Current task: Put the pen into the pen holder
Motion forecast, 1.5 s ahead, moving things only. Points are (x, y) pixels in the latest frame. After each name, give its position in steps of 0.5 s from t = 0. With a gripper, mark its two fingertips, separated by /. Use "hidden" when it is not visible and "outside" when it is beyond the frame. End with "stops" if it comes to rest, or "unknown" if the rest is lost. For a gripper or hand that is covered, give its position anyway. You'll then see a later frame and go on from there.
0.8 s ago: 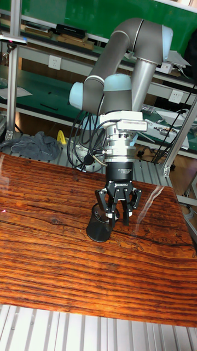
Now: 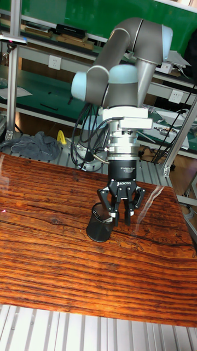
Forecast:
black two-finger gripper: (116, 226)/(128, 225) (113, 229)/(121, 228) (110, 232)/(114, 231) (108, 233)/(110, 233)

